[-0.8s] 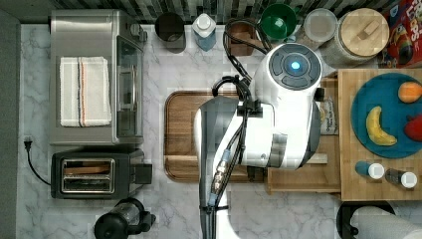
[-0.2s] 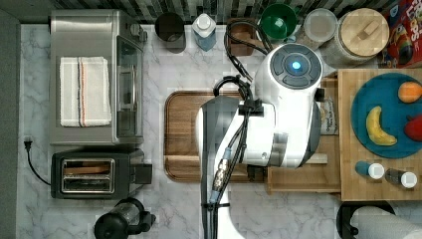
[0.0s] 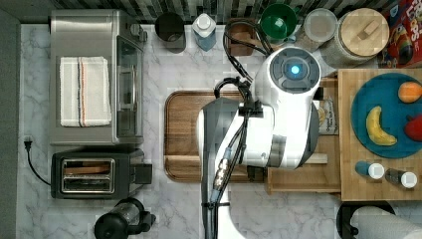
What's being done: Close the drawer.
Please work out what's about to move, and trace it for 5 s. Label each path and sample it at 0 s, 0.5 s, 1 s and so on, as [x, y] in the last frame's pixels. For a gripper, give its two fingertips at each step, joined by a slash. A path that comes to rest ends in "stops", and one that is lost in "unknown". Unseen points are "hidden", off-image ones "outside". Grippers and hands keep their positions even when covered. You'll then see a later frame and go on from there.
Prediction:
wooden drawer with black handle: [304, 135] [304, 135] [304, 135] [304, 135] [304, 135] [304, 135] [306, 135] [320, 135] [340, 134] [360, 134] [373, 134]
bag of potato chips: [308, 119] [308, 119] [308, 119] [308, 119] [308, 119] [308, 119] [310, 119] [323, 119] hidden hidden hidden
pale rectangular stick: [309, 158] [309, 158] [309, 158] [309, 158] [309, 158] [309, 158] [311, 158] [324, 158] hidden hidden hidden
gripper: [262, 111]/[255, 104] [262, 127]/[238, 113] [251, 137]/[223, 125] [230, 128]/[215, 124] [227, 123]/[222, 122] [233, 134]/[228, 134] [243, 136]/[238, 136] [262, 133]/[257, 134] [280, 131]/[275, 131] [305, 130]/[300, 131] [318, 130]/[313, 130]

